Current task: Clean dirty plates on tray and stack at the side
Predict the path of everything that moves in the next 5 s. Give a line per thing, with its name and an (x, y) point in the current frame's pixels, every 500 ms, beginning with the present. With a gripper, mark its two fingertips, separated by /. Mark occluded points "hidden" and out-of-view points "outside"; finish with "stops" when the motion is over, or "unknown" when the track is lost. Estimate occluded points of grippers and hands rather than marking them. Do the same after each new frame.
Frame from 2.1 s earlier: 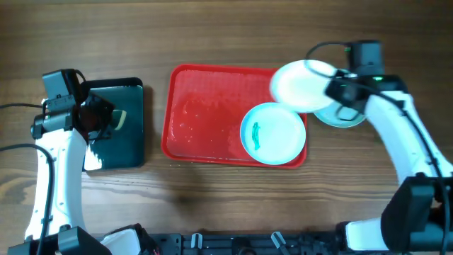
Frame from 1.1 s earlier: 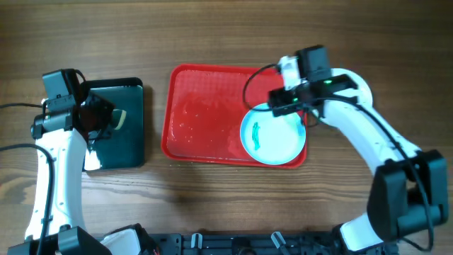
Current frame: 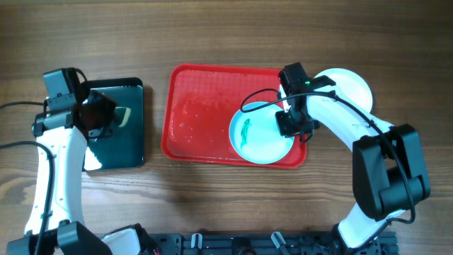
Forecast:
light blue plate: (261, 132) (253, 132) (228, 129) (223, 130) (226, 130) (225, 130) (224, 130) (224, 130) (224, 118) (225, 106) (233, 96)
green and yellow sponge: (115, 114) (159, 101) (211, 123) (206, 132) (229, 126) hidden hidden hidden hidden hidden (108, 110)
robot's left gripper: (110, 112)/(110, 112) (153, 100)/(153, 100) (222, 123)/(222, 123) (196, 126)/(196, 126) (237, 124)/(237, 124) (199, 108)/(200, 108) (217, 121)/(217, 121) (176, 109)/(176, 109) (99, 109)/(99, 109) (103, 110)/(103, 110) (104, 111)/(104, 111)
robot's right gripper: (287, 135)/(295, 134) (283, 132)/(284, 132) (256, 130)/(256, 130) (254, 131)/(255, 131) (257, 131)/(257, 131) (252, 131)/(253, 131) (255, 132)/(256, 132) (255, 132)/(255, 132) (259, 96)/(260, 96) (233, 66)/(233, 66) (263, 82)/(263, 82)

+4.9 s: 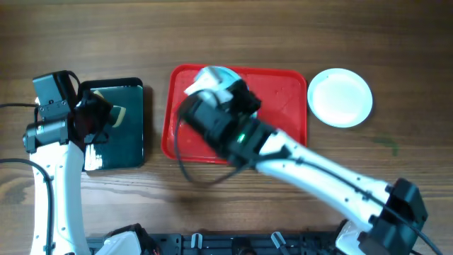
light blue plate: (226, 96) (264, 96) (302, 97) (340, 97) stops
green and yellow sponge: (109, 110) (106, 112) (104, 115) (101, 117) stops
robot's left gripper: (104, 110)/(104, 110) (104, 111)/(104, 111) (104, 110)/(104, 110) (98, 112)/(100, 110) (88, 112)/(98, 92) (85, 125)/(100, 92) (85, 125)/(100, 92) (85, 125)/(100, 92) (85, 125)/(100, 92) (85, 125)/(100, 92) (95, 137)/(117, 107)
robot's right gripper: (243, 79)/(243, 79) (372, 80)/(372, 80) (355, 97)/(369, 108) (300, 99)/(324, 107) (312, 128)/(340, 135) (339, 183)/(365, 200) (351, 182)/(360, 214) (335, 122)/(365, 124) (324, 130)/(363, 128) stops

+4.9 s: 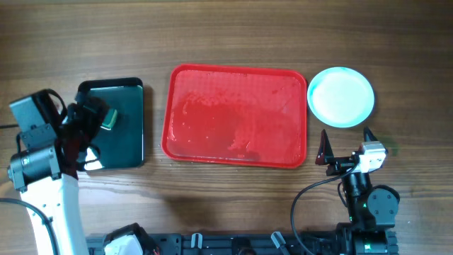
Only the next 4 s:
robot's left gripper: (86, 135)/(103, 102) (121, 137)/(152, 129) (118, 132)/(151, 130) (124, 134)/(161, 136) (124, 133)/(162, 136) (141, 133)/(177, 141) stops

